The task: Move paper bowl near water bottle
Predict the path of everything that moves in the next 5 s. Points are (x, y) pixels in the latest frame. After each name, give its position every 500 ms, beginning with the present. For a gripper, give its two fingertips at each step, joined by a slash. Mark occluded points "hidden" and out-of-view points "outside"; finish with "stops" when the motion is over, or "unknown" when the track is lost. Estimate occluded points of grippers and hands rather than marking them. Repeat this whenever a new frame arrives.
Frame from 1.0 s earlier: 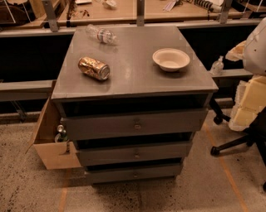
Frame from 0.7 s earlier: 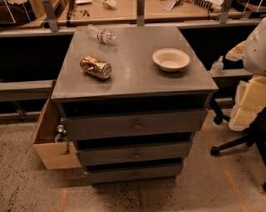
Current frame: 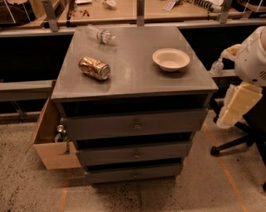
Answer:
robot gripper: (222, 55)/(220, 125) (213, 41)/(210, 108) (204, 28)/(200, 91) (197, 20)/(194, 80) (196, 20)/(194, 83) (195, 21)/(194, 86) (190, 31)/(190, 82) (185, 44)/(186, 75) (180, 51)/(180, 76) (178, 56)/(178, 72) (176, 59)/(175, 70)

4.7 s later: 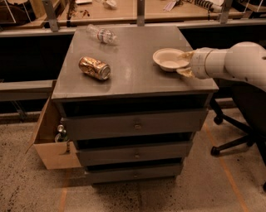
white paper bowl: (171, 60) (169, 59) (167, 58) (161, 53) (153, 42) (145, 41) (137, 40) (131, 40) (129, 41) stops
robot gripper: (178, 57)/(177, 71) (175, 60)/(175, 69) (172, 62)/(172, 68) (167, 55)/(167, 60) (159, 43)/(159, 48) (151, 42)/(151, 47) (143, 40)/(144, 46) (137, 40)/(138, 45) (134, 37)/(137, 49) (131, 29)/(138, 55) (134, 19)/(142, 59)

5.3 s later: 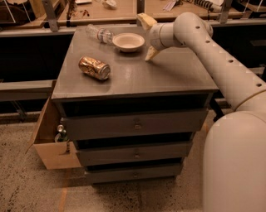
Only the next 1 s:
robot gripper: (138, 16)/(146, 60) (146, 14)/(154, 63) (149, 13)/(154, 64)

